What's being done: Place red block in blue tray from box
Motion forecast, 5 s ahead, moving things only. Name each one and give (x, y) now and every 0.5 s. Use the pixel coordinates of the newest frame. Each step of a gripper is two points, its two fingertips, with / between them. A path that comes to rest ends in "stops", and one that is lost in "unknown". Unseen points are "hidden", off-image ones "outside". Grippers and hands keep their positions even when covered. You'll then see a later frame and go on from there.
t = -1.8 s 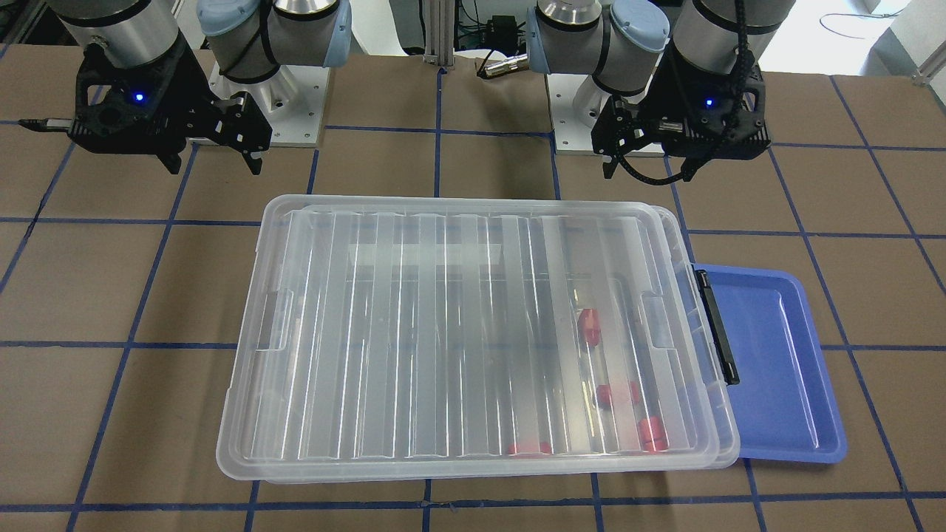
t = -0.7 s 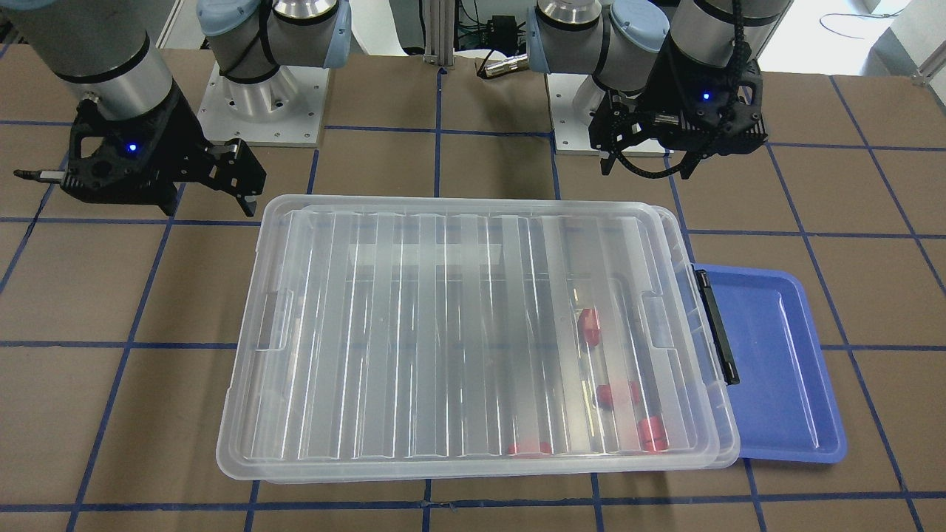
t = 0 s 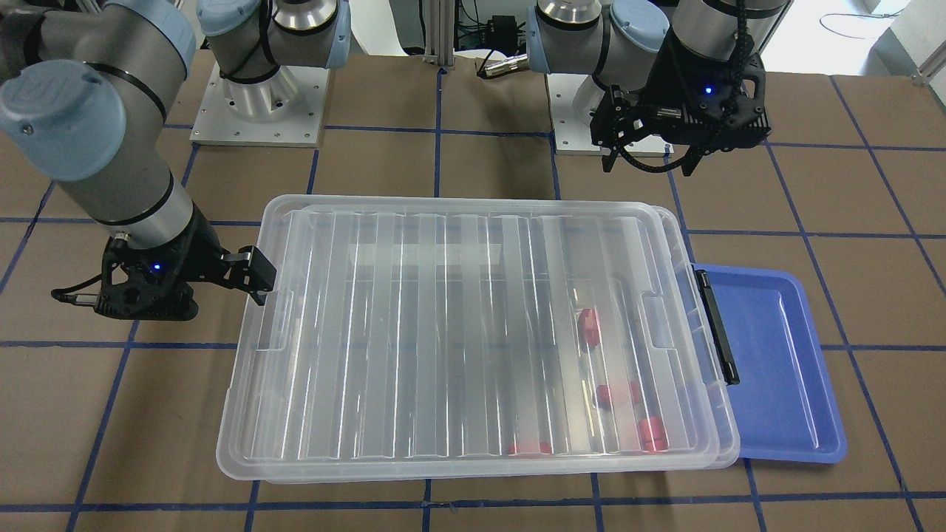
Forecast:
clear plastic box lid: (470, 335) (470, 335) (464, 336) (443, 337) (413, 338) (382, 338) (354, 338) (336, 338) (318, 338) (310, 337) (305, 336)
robot's left gripper: (681, 171)/(609, 168) (680, 172)/(608, 168) (680, 174)/(608, 170) (680, 174)/(608, 171) (680, 174)/(608, 171) (678, 179)/(607, 176) (676, 182)/(605, 179) (676, 184)/(605, 181) stops
robot's right gripper: (260, 296)/(192, 295) (263, 312)/(197, 310) (256, 311)/(189, 309) (242, 314)/(174, 311) (207, 318)/(139, 312) (172, 319)/(101, 314) (147, 317)/(75, 312) (123, 320)/(49, 316) (110, 319)/(35, 316) (105, 316)/(29, 312) (96, 310)/(18, 307)

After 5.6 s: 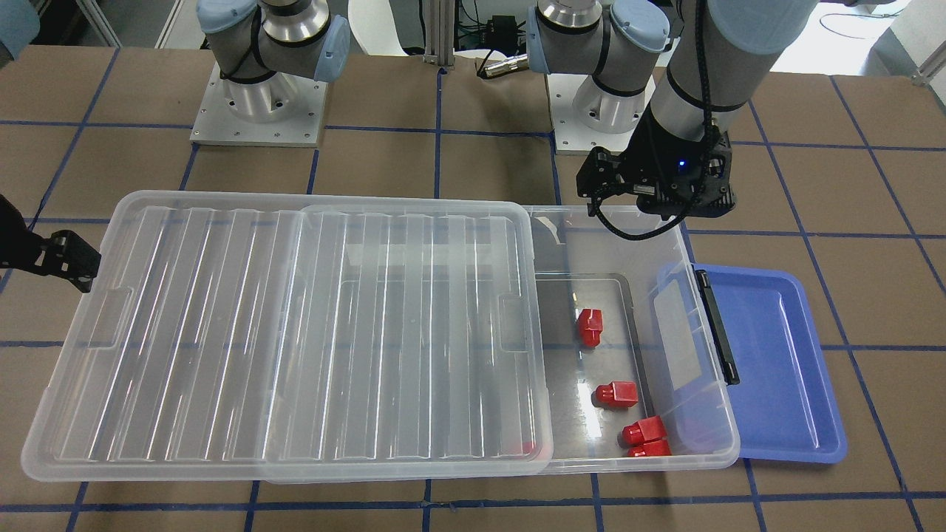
red block: (590, 327) (590, 327) (590, 327) (590, 327) (590, 327) (590, 327) (592, 325) (596, 323) (600, 320) (646, 305) (707, 286)
robot's left gripper: (660, 213)/(594, 209) (645, 257)/(585, 251) (636, 277)/(578, 272) (626, 294)/(572, 290) (622, 303)/(570, 298) (620, 307)/(569, 303) (613, 314)/(567, 311) (598, 318)/(578, 317) (604, 316)/(585, 315) (629, 289)/(608, 288) (705, 271)/(683, 270)
robot's right gripper: (85, 285)/outside (127, 245)/(37, 247) (153, 244)/(67, 249) (153, 242)/(67, 246) (155, 241)/(69, 246) (155, 242)/(70, 247) (156, 242)/(70, 247) (156, 242)/(70, 247) (154, 243)/(68, 248) (149, 245)/(63, 249) (93, 261)/(10, 260)

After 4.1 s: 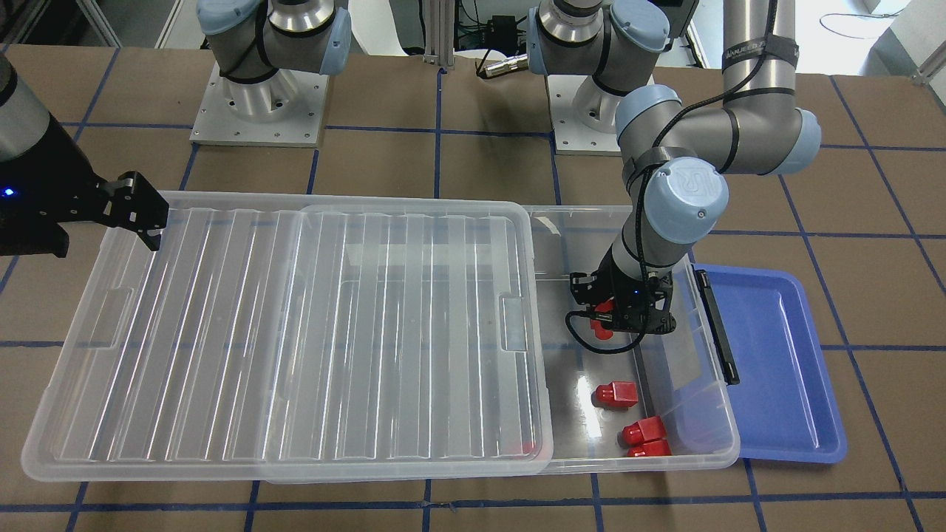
clear plastic box lid: (299, 334) (299, 334) (299, 334) (299, 334) (299, 334) (311, 334) (326, 334) (343, 334) (384, 335) (424, 336) (453, 336)
red block: (602, 319) (662, 300) (720, 284) (742, 310) (764, 336) (764, 342) (760, 344) stops
robot's left gripper: (608, 311)/(589, 310) (644, 280)/(622, 280) (731, 271)/(709, 270) (794, 291)/(774, 288) (772, 327)/(753, 324) (764, 337)/(745, 333) (790, 331)/(745, 323) (808, 289)/(754, 280) (764, 248)/(700, 242) (693, 228)/(627, 224) (676, 218)/(606, 215)
robot's right gripper: (153, 244)/(67, 248) (141, 247)/(55, 251) (75, 273)/outside (48, 308)/outside (51, 310)/outside (67, 306)/outside (81, 305)/(9, 310) (116, 308)/(44, 317) (155, 311)/(83, 320) (196, 312)/(125, 318) (233, 310)/(163, 314)

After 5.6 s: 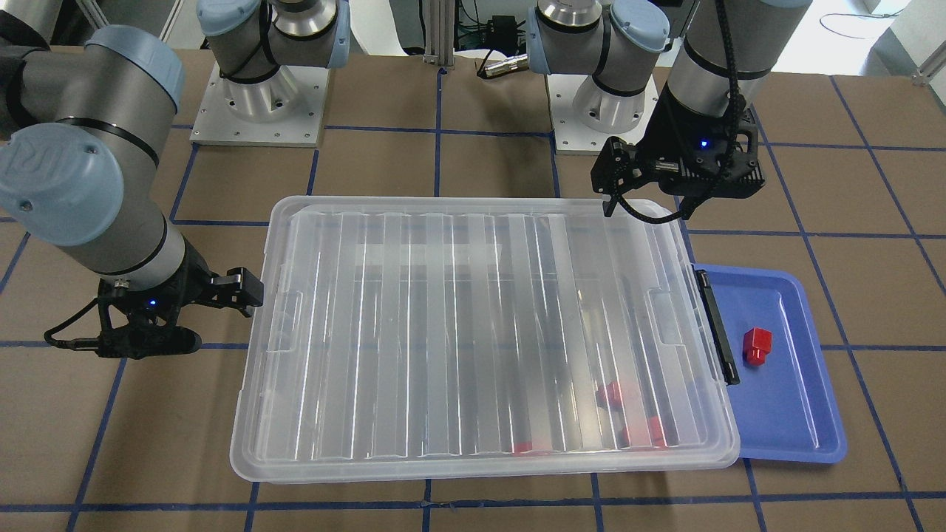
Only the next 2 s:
robot's right gripper: (245, 309)/(174, 313) (223, 273)/(144, 276) (241, 220)/(164, 220) (243, 218)/(167, 213) (244, 214)/(168, 206)

